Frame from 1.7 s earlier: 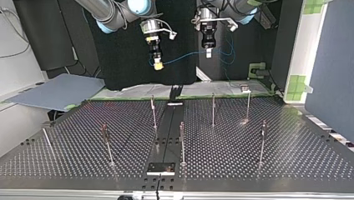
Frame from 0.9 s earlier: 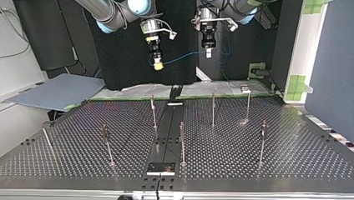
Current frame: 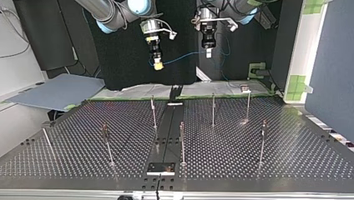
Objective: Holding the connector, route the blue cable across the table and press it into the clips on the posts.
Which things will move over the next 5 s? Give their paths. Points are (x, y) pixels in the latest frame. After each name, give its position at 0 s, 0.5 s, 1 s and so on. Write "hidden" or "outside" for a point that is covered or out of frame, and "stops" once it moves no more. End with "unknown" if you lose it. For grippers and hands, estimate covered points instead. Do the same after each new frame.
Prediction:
robot's right gripper: (159, 66) (159, 66) (159, 66) (159, 66) (159, 66) (159, 66) (159, 66) (163, 61) (164, 58) (164, 58) (164, 60)

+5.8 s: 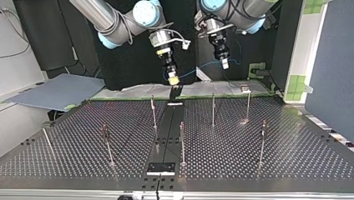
blue cable with connector: (214, 62) (224, 72) (234, 79) (241, 85) (245, 93) (248, 101) (250, 111) (252, 120) (254, 126) (254, 129) (254, 126)
robot's left gripper: (226, 67) (244, 77) (260, 82) (277, 95) (282, 105) (281, 115) (282, 123) (282, 130) (283, 135) (280, 140) (280, 132)
robot's right gripper: (175, 80) (181, 88) (188, 90) (196, 92) (200, 98) (205, 104) (207, 115) (209, 129) (207, 133) (204, 136) (207, 129)

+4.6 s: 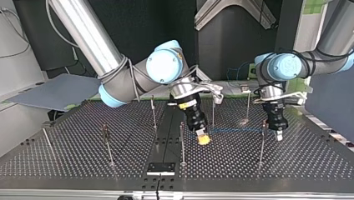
blue cable with connector: (254, 130) (254, 125) (254, 125) (254, 124) (254, 124) (253, 124) (252, 123) (252, 124) (252, 123) (250, 116) (248, 110)
robot's left gripper: (281, 140) (279, 129) (275, 114) (274, 109) (264, 104) (251, 112) (250, 126) (246, 134) (244, 133) (241, 122) (240, 111)
robot's right gripper: (204, 136) (207, 129) (206, 128) (204, 126) (202, 127) (199, 128) (199, 127) (198, 128) (197, 128) (196, 123) (193, 109)

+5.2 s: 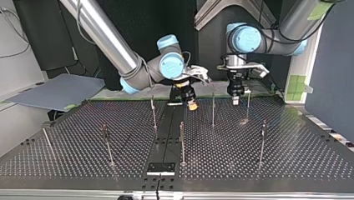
blue cable with connector: (248, 108) (248, 101) (247, 99) (247, 100) (247, 102) (245, 105) (244, 106) (244, 106) (244, 105) stops
robot's left gripper: (236, 104) (233, 92) (227, 89) (227, 97) (227, 103) (230, 113) (233, 117) (234, 111) (226, 96) (217, 87) (205, 91)
robot's right gripper: (193, 104) (192, 96) (188, 96) (184, 100) (180, 102) (176, 106) (173, 109) (174, 108) (176, 107) (175, 107) (173, 104)

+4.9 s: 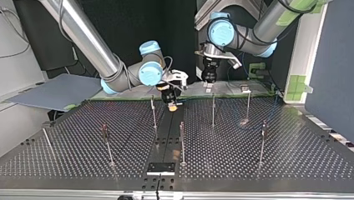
blue cable with connector: (242, 104) (241, 104) (241, 104) (241, 104) (241, 104) (240, 105) (240, 106) (237, 107) (235, 109) (233, 110) (231, 112)
robot's left gripper: (207, 89) (202, 93) (197, 100) (196, 105) (196, 105) (199, 109) (204, 111) (206, 113) (203, 121) (200, 128) (201, 138)
robot's right gripper: (173, 104) (172, 105) (173, 105) (174, 105) (173, 105) (172, 109) (169, 116) (165, 120) (160, 122) (158, 124) (153, 132)

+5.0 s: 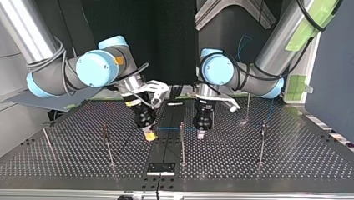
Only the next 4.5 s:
blue cable with connector: (231, 112) (229, 114) (227, 114) (226, 113) (223, 110) (220, 107) (219, 106) stops
robot's left gripper: (201, 138) (204, 146) (202, 141) (202, 132) (199, 114) (192, 106) (172, 109) (156, 112) (166, 125) (163, 132)
robot's right gripper: (153, 132) (145, 136) (144, 137) (141, 137) (134, 139) (131, 139) (128, 137) (127, 137) stops

